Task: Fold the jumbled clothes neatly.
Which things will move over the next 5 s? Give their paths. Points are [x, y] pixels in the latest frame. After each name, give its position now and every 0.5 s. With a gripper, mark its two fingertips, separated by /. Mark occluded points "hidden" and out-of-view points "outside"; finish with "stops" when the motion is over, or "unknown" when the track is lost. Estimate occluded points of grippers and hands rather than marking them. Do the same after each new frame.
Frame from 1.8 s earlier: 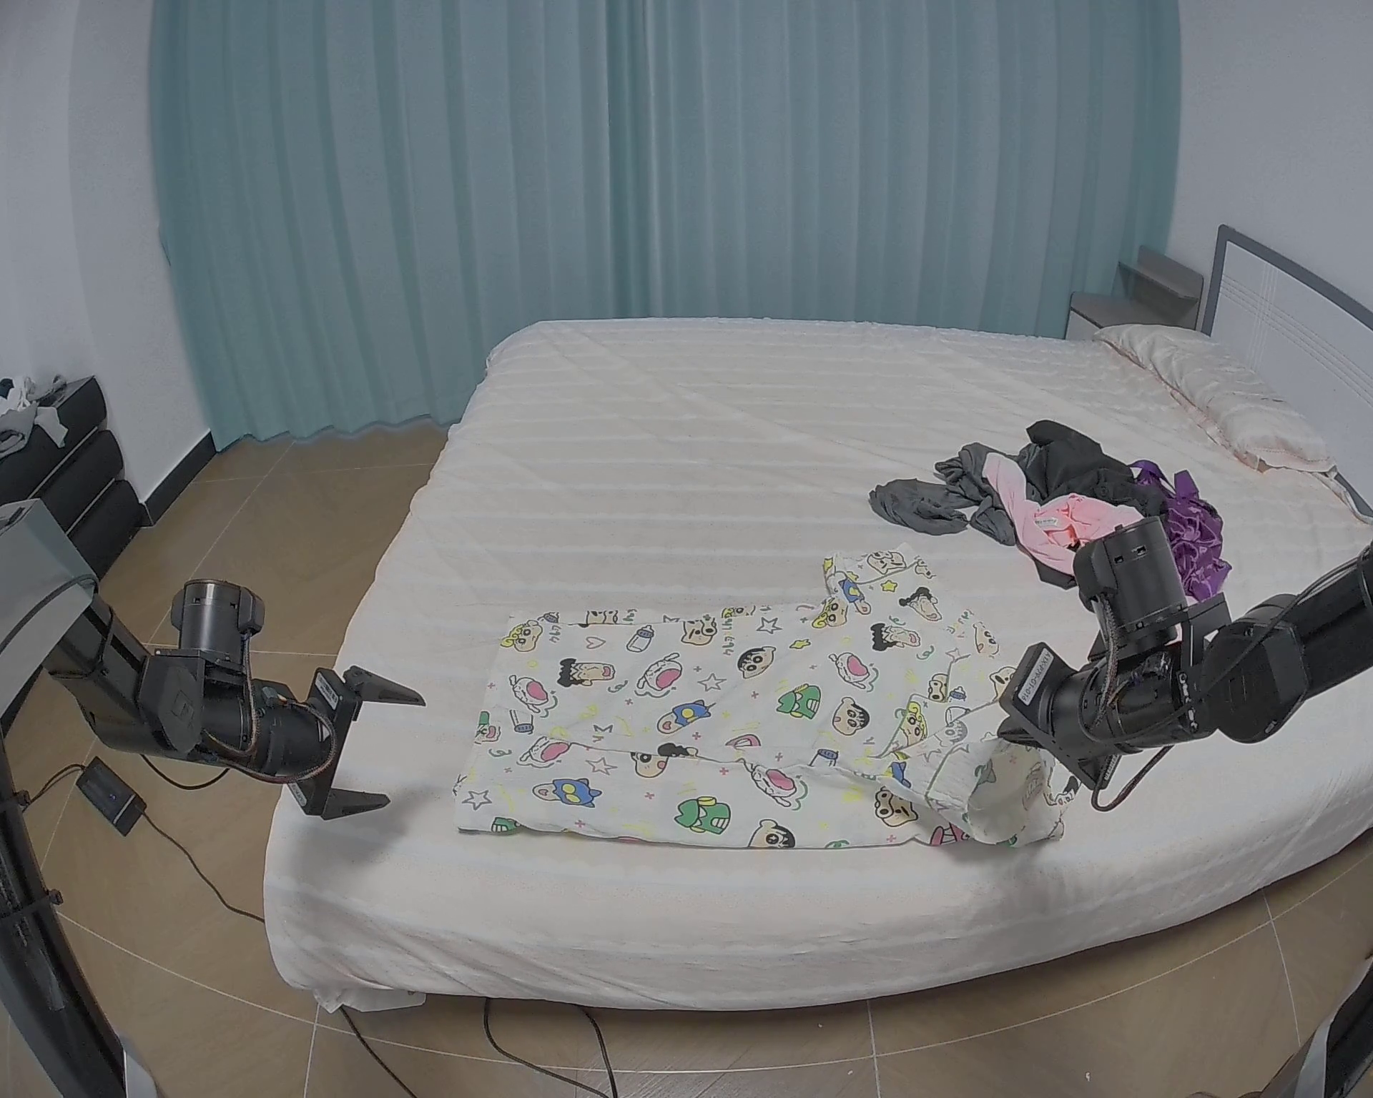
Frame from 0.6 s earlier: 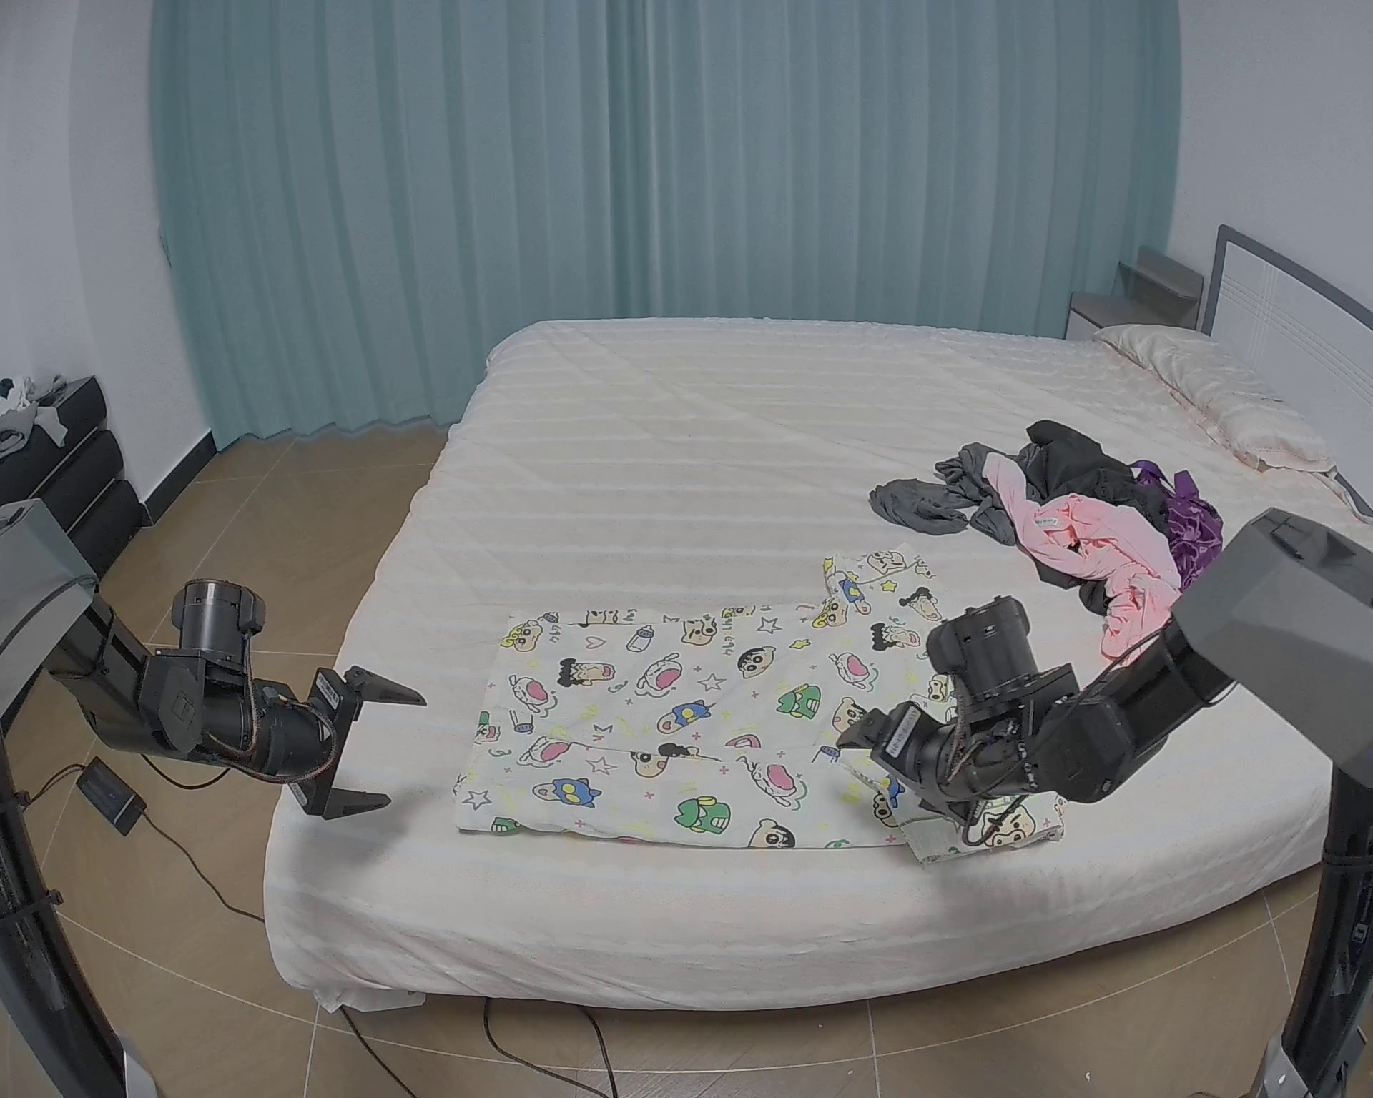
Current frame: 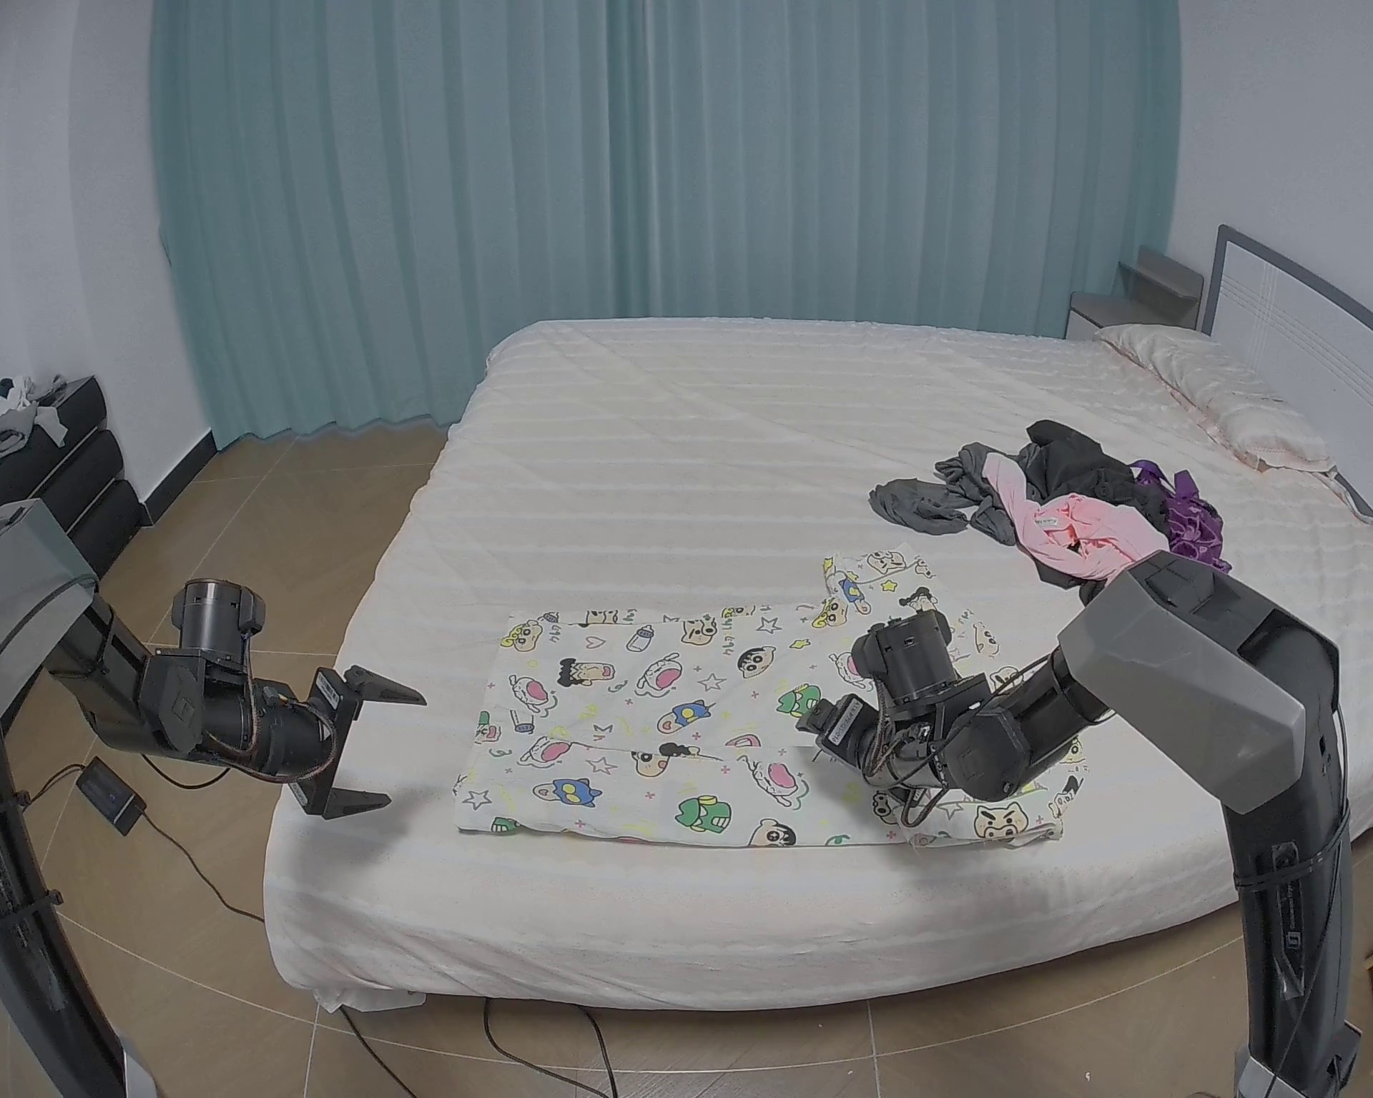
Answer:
white cartoon-print garment: [768, 721] [768, 721] [774, 757] [778, 793] [744, 809] [713, 817] [708, 821] stops
robot's left gripper: [388, 797]/[421, 705] [387, 799]/[421, 707] [385, 807]/[424, 720] [386, 812]/[425, 725] [394, 833]/[437, 748] [357, 830]/[423, 802] [357, 867]/[426, 852] [377, 892]/[383, 891] [356, 915]/[360, 915] [326, 923]/[385, 923] [326, 909]/[396, 879]
robot's right gripper: [806, 723]/[879, 776] [802, 700]/[872, 764] [898, 696]/[964, 766] [939, 696]/[1001, 767] [940, 696]/[1002, 767] [945, 706]/[1008, 777] [946, 715]/[1009, 785] [946, 717]/[1009, 787] [949, 720]/[1013, 789] stops

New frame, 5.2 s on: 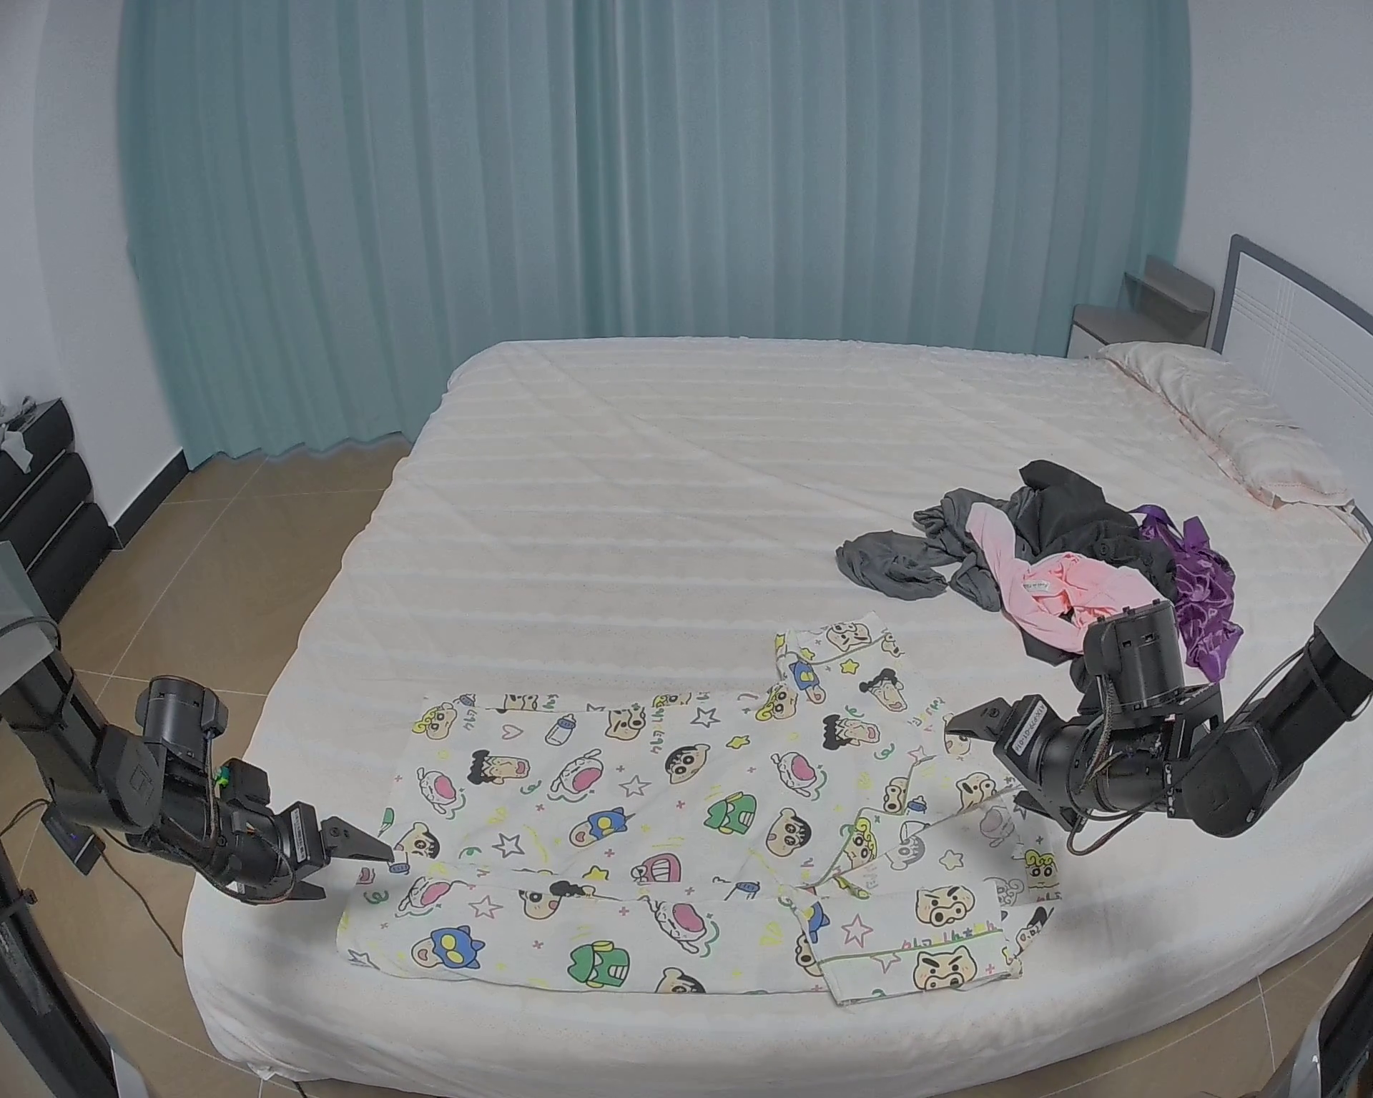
white cartoon-print garment: [704, 832] [704, 879] [704, 888] stops
robot's left gripper: [324, 893]/[390, 857] [321, 879]/[386, 844] [340, 770]/[407, 739] [399, 756]/[467, 733] [411, 767]/[477, 747] [434, 749]/[437, 748] [429, 735]/[432, 733] [428, 734]/[432, 733] [424, 733]/[427, 732] [414, 717]/[418, 716] [406, 728]/[410, 727]
robot's right gripper: [953, 727]/[1017, 794] [952, 729]/[1016, 796] [951, 732]/[1018, 796] [949, 735]/[1017, 797] [943, 710]/[1009, 770] [918, 678]/[985, 726] [877, 692]/[945, 727] [884, 709]/[897, 715] [906, 691]/[909, 692] [919, 684]/[922, 686] [929, 699]/[931, 700]

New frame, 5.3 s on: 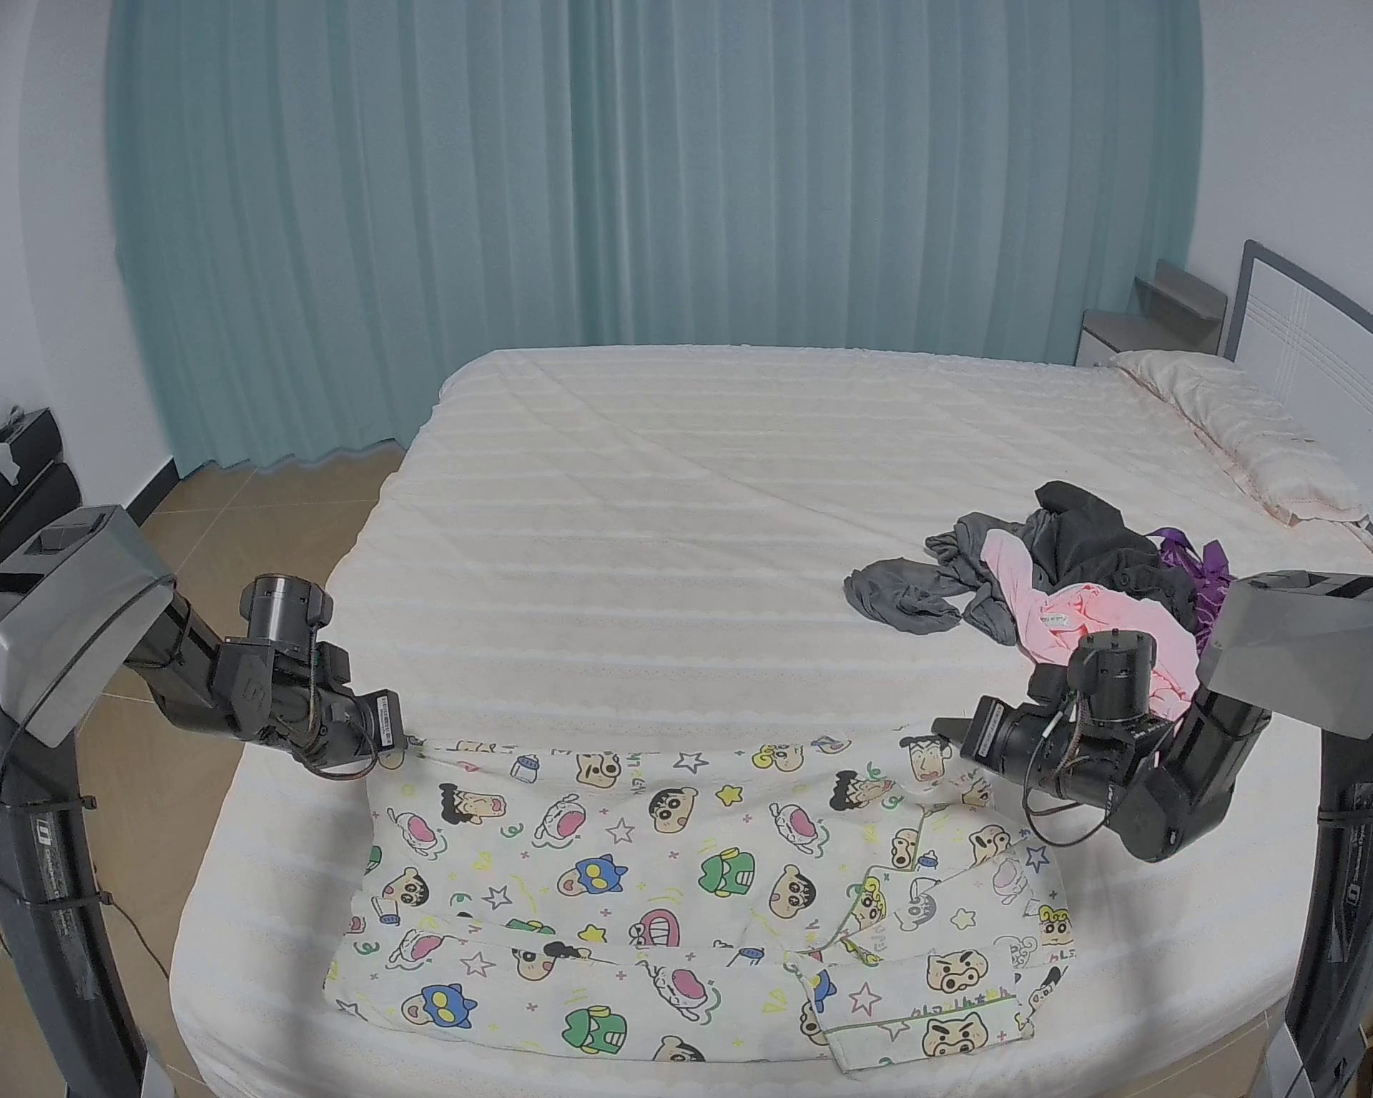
white cartoon-print garment: [699, 899] [699, 927] [699, 940] stops
robot's left gripper: [398, 747]/[402, 747] [386, 822]/[390, 822] [391, 889]/[395, 889] [372, 907]/[423, 916] [327, 893]/[390, 879] [310, 880]/[360, 846] [311, 886]/[361, 853] stops
robot's right gripper: [939, 726]/[942, 727] [956, 809]/[958, 810] [956, 912]/[959, 912] [948, 918]/[975, 916] [949, 903]/[1012, 904] [914, 890]/[967, 895] [962, 917]/[965, 917] [948, 929]/[1009, 936] [963, 829]/[1024, 841] [936, 829]/[986, 837] [956, 801]/[970, 804]

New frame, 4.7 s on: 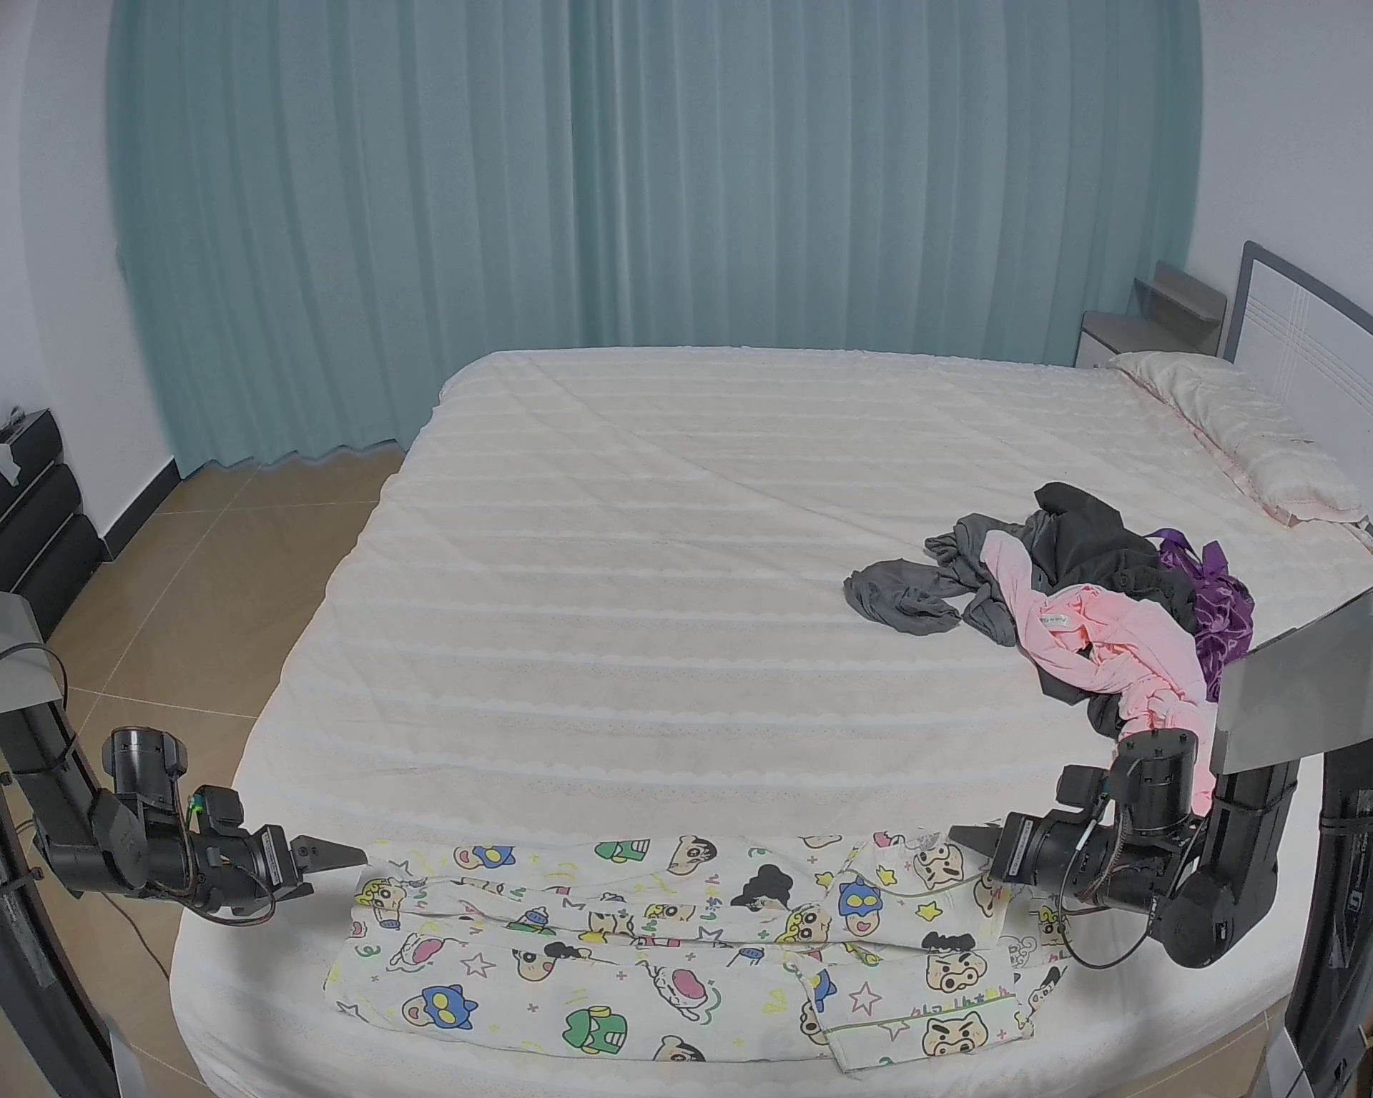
robot's left gripper: [312, 890]/[364, 860] [313, 890]/[364, 861] [313, 891]/[364, 861] [313, 891]/[364, 861] [313, 891]/[365, 861] [313, 891]/[365, 861] [313, 891]/[364, 861] [316, 867]/[371, 829] [344, 875]/[415, 854] [368, 884]/[419, 875] [376, 861]/[380, 860]
robot's right gripper: [957, 827]/[966, 828] [936, 804]/[993, 818] [875, 763]/[948, 775] [767, 843]/[849, 845] [724, 861]/[809, 861] [844, 837]/[922, 852] [874, 838]/[944, 870] [962, 817]/[1020, 868] [995, 847]/[1046, 903] stops

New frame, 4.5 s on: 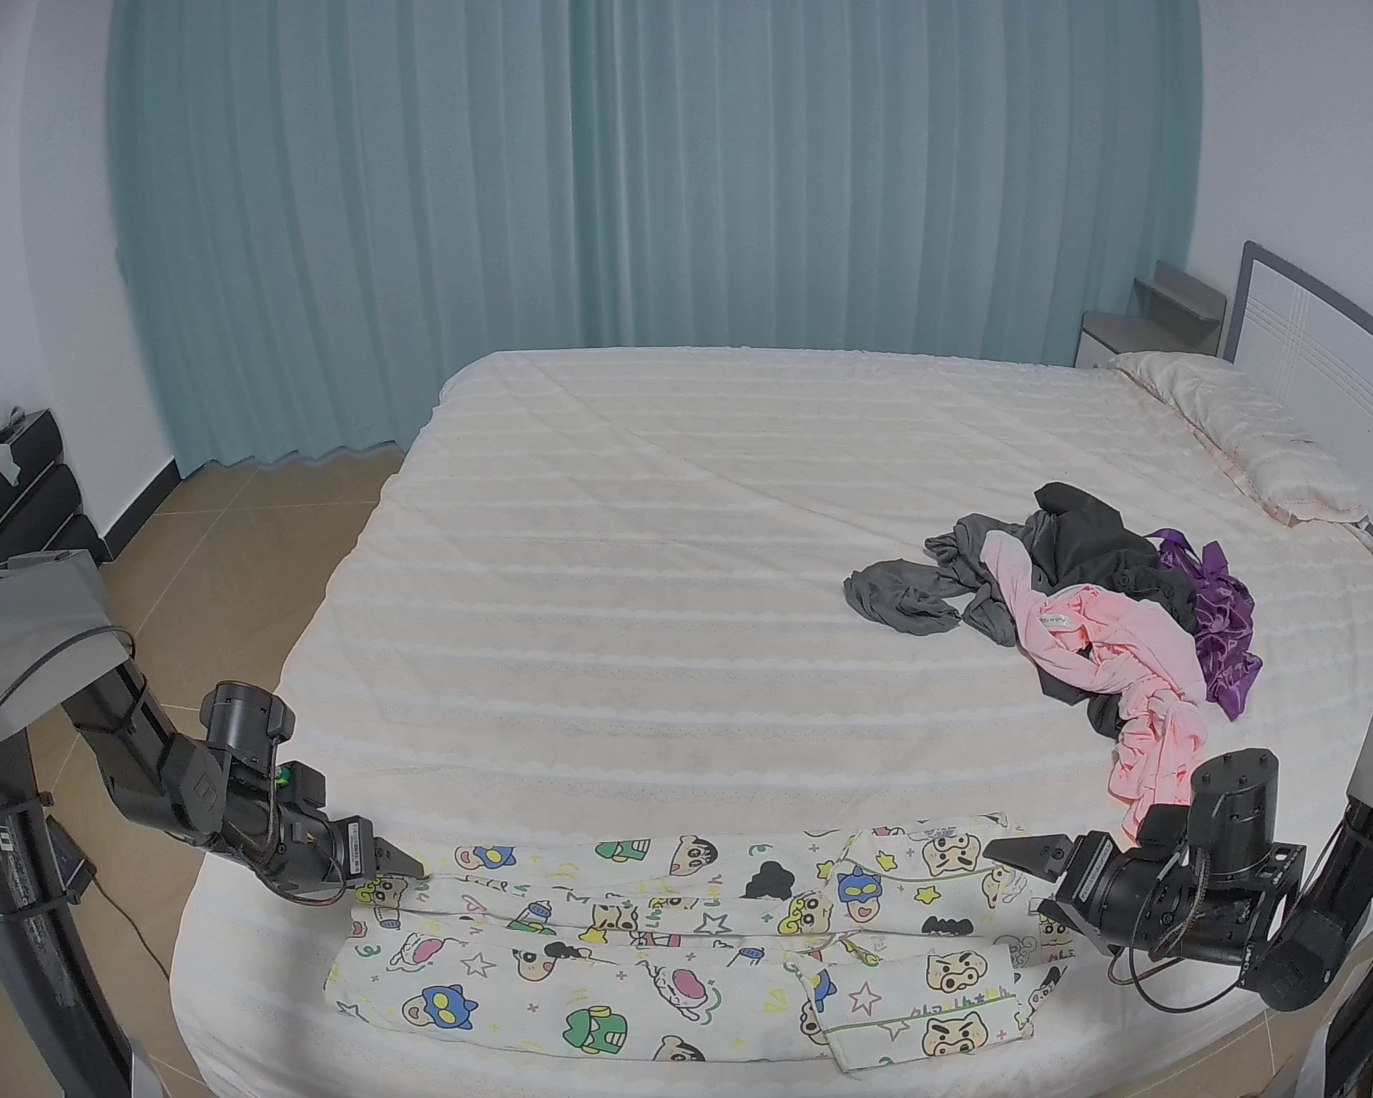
robot's left gripper: [368, 884]/[419, 875] [376, 861]/[380, 860] [364, 818]/[367, 817] [366, 789]/[369, 788] [364, 836]/[366, 835] [363, 841]/[366, 840] [363, 842]/[366, 841] [361, 867]/[364, 867] [353, 900]/[373, 900] [298, 896]/[357, 880] [309, 899]/[369, 867]
robot's right gripper: [991, 848]/[1042, 903] [991, 852]/[1042, 907] [990, 854]/[1042, 909] [989, 856]/[1042, 911] [991, 867]/[1047, 918] [932, 859]/[998, 895] [965, 873]/[968, 875] [990, 882]/[992, 883] [972, 897]/[1003, 915] [984, 872]/[1041, 917] [1011, 844]/[1064, 896]

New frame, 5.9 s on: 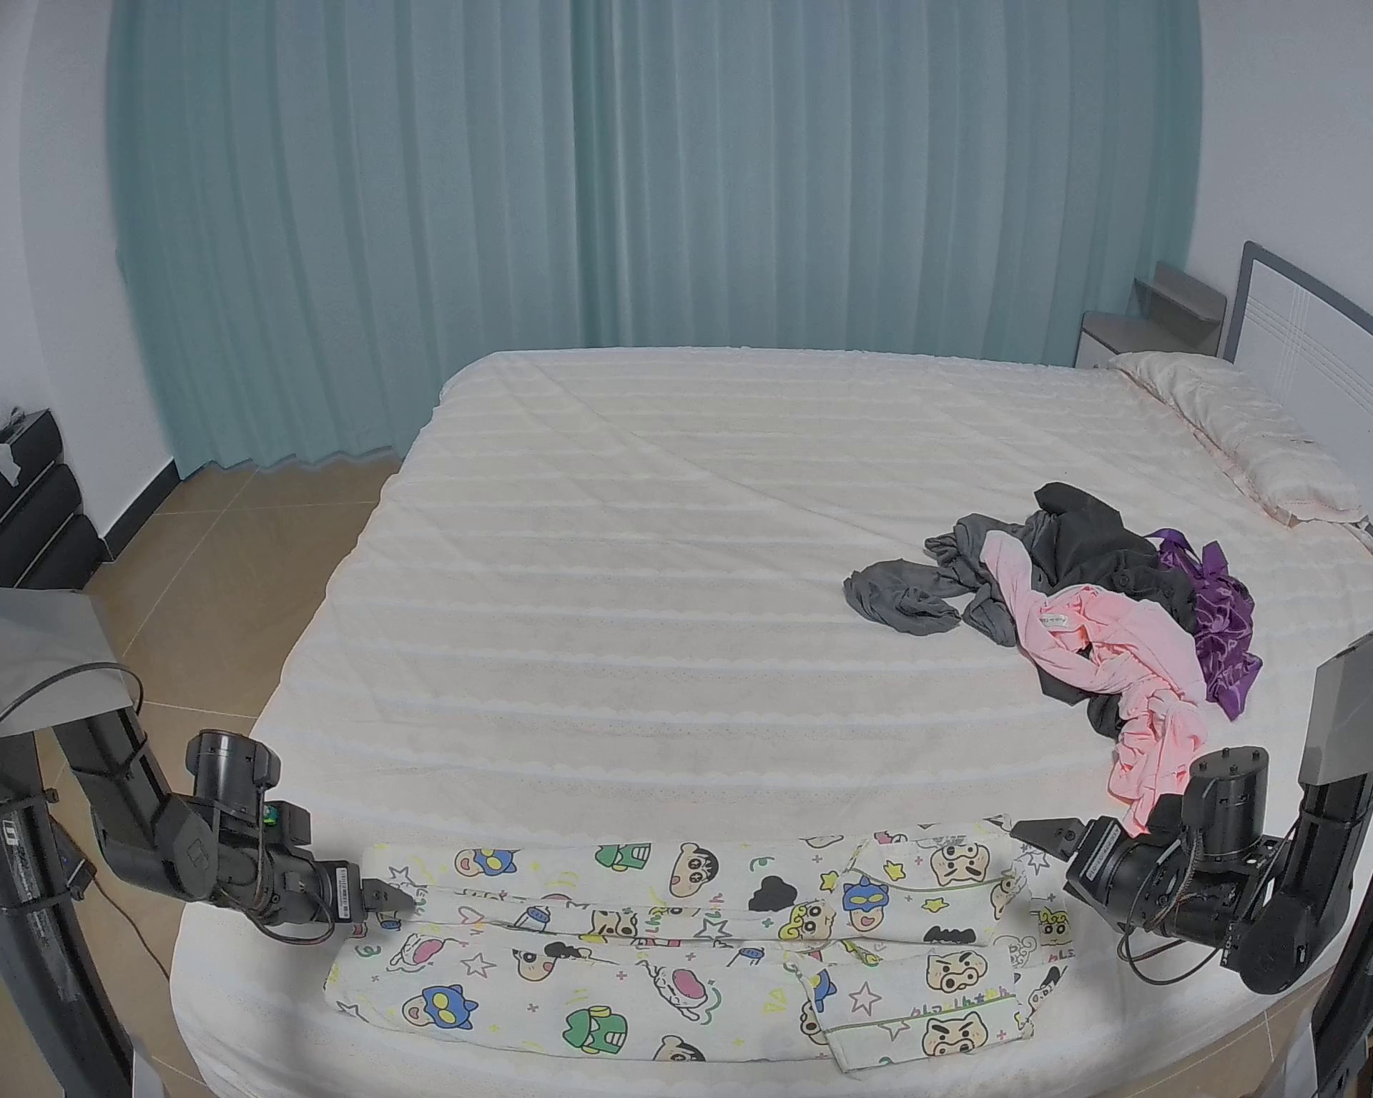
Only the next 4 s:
white cartoon-print garment: [699, 946] [699, 946] [698, 946] [674, 942] [608, 932] [517, 911] [491, 903] [524, 912] [590, 934]
robot's left gripper: [330, 906]/[411, 906] [339, 919]/[423, 925] [377, 917]/[383, 917] [326, 885]/[331, 884] [246, 832]/[251, 831] [160, 761]/[164, 759] [168, 742]/[173, 741] [374, 795]/[381, 793] [589, 857]/[597, 856]

